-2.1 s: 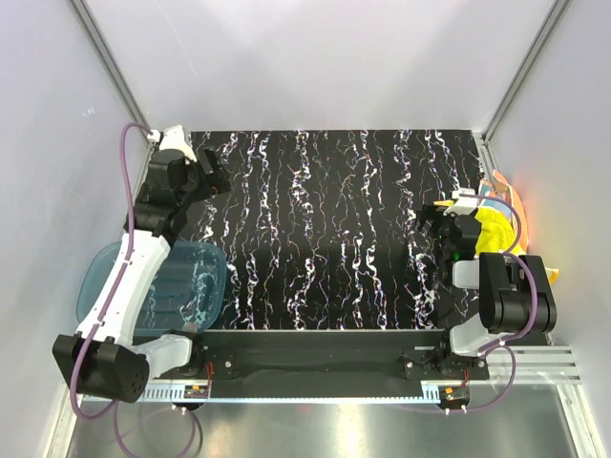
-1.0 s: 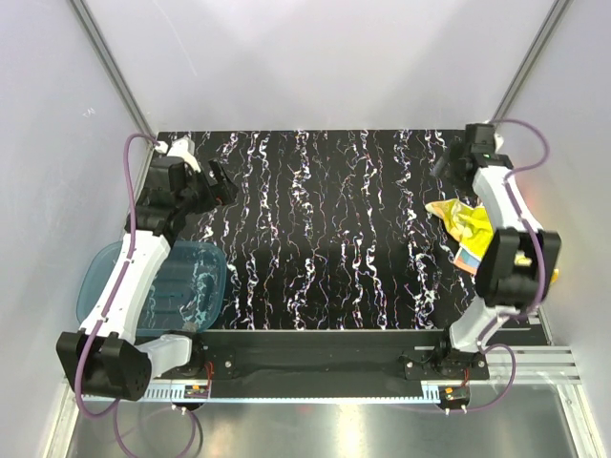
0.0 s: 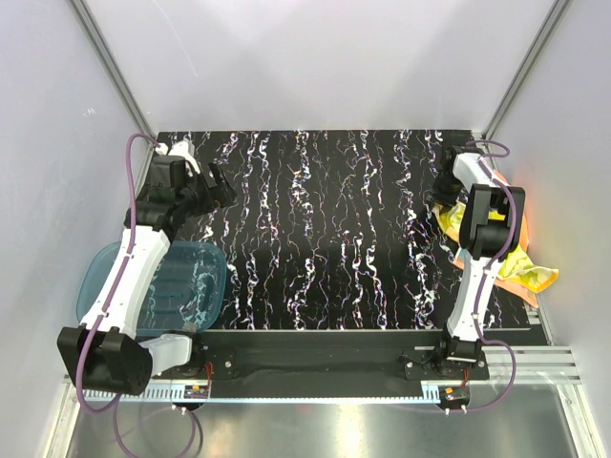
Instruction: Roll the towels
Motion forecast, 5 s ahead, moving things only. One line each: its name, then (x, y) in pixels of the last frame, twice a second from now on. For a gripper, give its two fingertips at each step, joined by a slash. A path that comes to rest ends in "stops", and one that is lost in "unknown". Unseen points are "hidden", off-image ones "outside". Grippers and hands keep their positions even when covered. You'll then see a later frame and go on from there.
yellow patterned towel: (494, 240) (478, 196) (410, 154) (333, 198) (333, 198) (332, 199) (335, 206) (338, 212) (338, 212) (335, 217) (327, 230)
robot's left gripper: (204, 204)/(235, 194) (204, 204)/(235, 194) (203, 203)/(234, 193) (208, 204)/(241, 197) (212, 208)/(245, 203) (210, 208)/(244, 203) (213, 207)/(246, 203) (255, 182)/(286, 179) (252, 185)/(278, 180) (275, 184)/(281, 182) (263, 213)/(263, 213)
robot's right gripper: (432, 211)/(439, 214) (449, 161)/(449, 161) (433, 89)/(433, 89) (406, 183)/(437, 199) (317, 216)/(338, 219) (310, 248)/(320, 247) (351, 277)/(372, 275) (368, 253)/(396, 257) (373, 257)/(400, 261) (373, 261)/(400, 265) (368, 259)/(394, 262)

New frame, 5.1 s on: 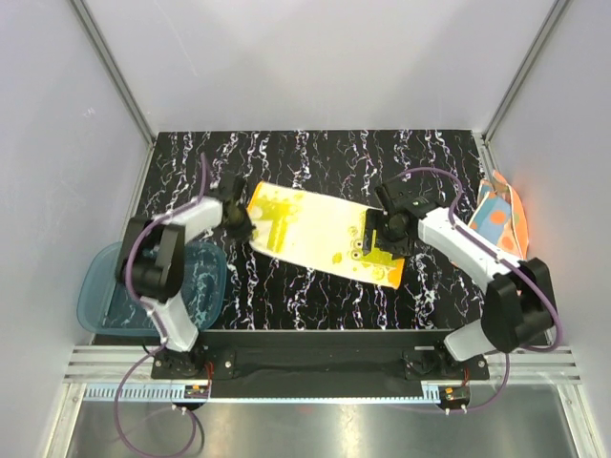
yellow patterned towel: (325, 234) (323, 243) (321, 247) (319, 250) (320, 251) (325, 253) (326, 247) (325, 240) (324, 238) (324, 234) (324, 233)
robot's left gripper: (251, 239)/(251, 239) (249, 267)/(252, 265) (248, 272)/(250, 272) (246, 277)/(248, 276) (246, 277)/(247, 277) (250, 281)/(251, 280) (252, 254)/(253, 254) (249, 240)/(249, 240) (250, 236)/(251, 236) (249, 230)/(249, 230) (231, 221)/(250, 214)
robot's right gripper: (366, 253)/(392, 257) (379, 254)/(404, 261) (390, 272)/(406, 280) (399, 276)/(411, 285) (401, 277)/(401, 277) (412, 271)/(412, 271) (410, 261)/(410, 261) (406, 240)/(406, 240) (403, 231)/(403, 231) (401, 222)/(401, 222) (397, 195)/(419, 210)

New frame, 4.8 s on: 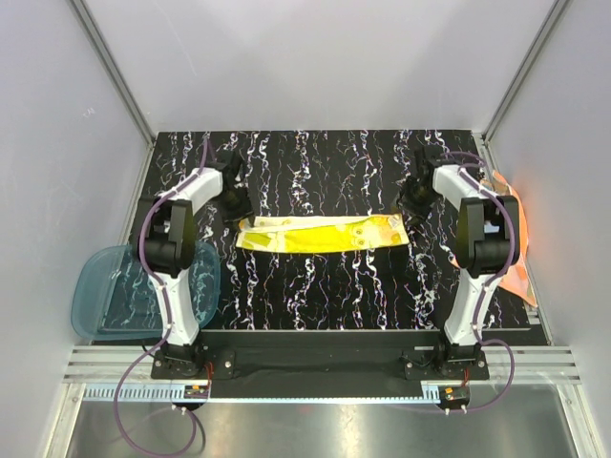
yellow patterned towel: (324, 233) (324, 233) (324, 233) (327, 236) (331, 241) (333, 242) (326, 227) stops
robot's left gripper: (240, 230)/(252, 226) (221, 218)/(244, 210) (248, 239)/(269, 232) (226, 260)/(248, 251) (245, 234)/(268, 228) (262, 237)/(283, 232) (247, 224)/(268, 217) (233, 204)/(257, 197) (209, 189)/(237, 185) (203, 188)/(232, 184) (202, 188)/(230, 184)
robot's right gripper: (394, 215)/(408, 224) (399, 194)/(419, 208) (386, 240)/(386, 240) (396, 251)/(396, 251) (401, 233)/(406, 237) (394, 235)/(395, 235) (392, 218)/(393, 219) (397, 196)/(416, 206) (392, 232)/(407, 244) (399, 233)/(411, 245) (400, 235)/(405, 240)

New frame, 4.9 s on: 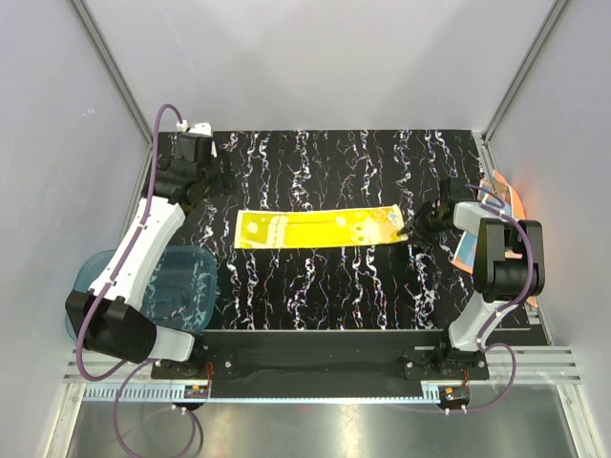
yellow patterned towel: (321, 228) (344, 229) (348, 229) (345, 229) (335, 228) (325, 227) stops
robot's left gripper: (202, 188)/(230, 184) (202, 188)/(230, 184) (202, 188)/(230, 184) (199, 188)/(227, 183) (199, 188)/(227, 183) (198, 188)/(226, 183) (198, 188)/(226, 184) (213, 194)/(239, 191) (266, 213)/(289, 213) (283, 219)/(303, 220) (292, 226)/(303, 226)
robot's right gripper: (399, 234)/(406, 241) (428, 234)/(428, 234) (440, 223)/(440, 223) (392, 203)/(392, 203) (347, 195)/(347, 195) (320, 203)/(320, 203) (283, 239)/(302, 238) (315, 214)/(337, 216) (347, 244)/(364, 246) stops

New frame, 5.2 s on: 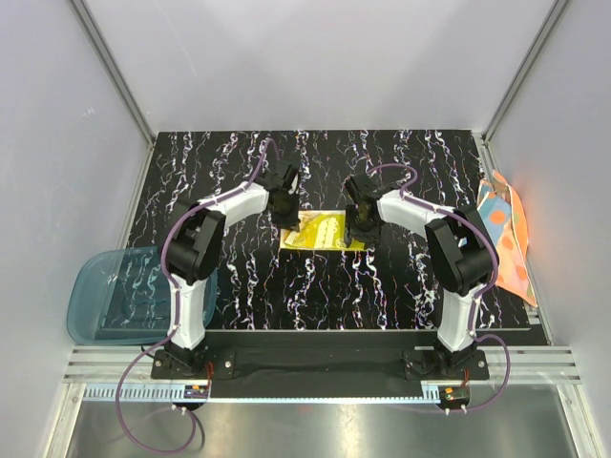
yellow patterned towel: (323, 230) (322, 232) (325, 233) (326, 233) (327, 232) (327, 234) (322, 239) (322, 247) (322, 247) (321, 245) (317, 242)
robot's left gripper: (296, 230)/(299, 230) (289, 227)/(289, 227) (274, 225)/(291, 224) (289, 223)/(304, 222) (290, 247)/(302, 246) (289, 239)/(300, 239) (275, 216)/(284, 216) (286, 220)/(295, 220) (298, 238)/(306, 237) (288, 229)/(296, 229) (279, 222)/(288, 222)
robot's right gripper: (349, 246)/(365, 248) (349, 247)/(365, 248) (348, 245)/(369, 246) (349, 214)/(352, 214) (359, 222)/(359, 222) (361, 230)/(361, 230) (338, 251)/(352, 256) (344, 244)/(352, 246) (357, 262)/(359, 262) (353, 260)/(361, 261) (354, 247)/(378, 250)

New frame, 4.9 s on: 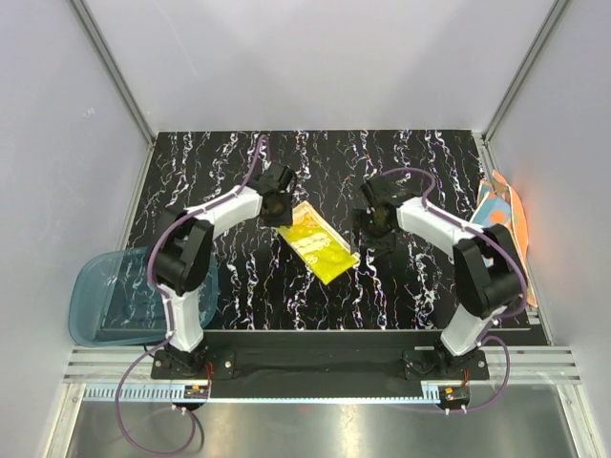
robot's left gripper: (280, 225)/(289, 225) (305, 247)/(316, 254) (319, 269)/(331, 281) (322, 270)/(336, 286) (326, 274)/(332, 279) (323, 282)/(323, 283) (330, 276)/(330, 276) (330, 278)/(330, 278) (330, 278)/(330, 278) (335, 287)/(335, 288) (323, 276)/(323, 276)
robot's right gripper: (353, 252)/(375, 255) (371, 244)/(395, 249) (375, 245)/(400, 250) (376, 245)/(401, 251) (375, 245)/(402, 251) (352, 239)/(376, 250) (338, 262)/(360, 275) (336, 261)/(353, 271) (344, 261)/(353, 265) (353, 239)/(377, 246) (360, 231)/(386, 238)

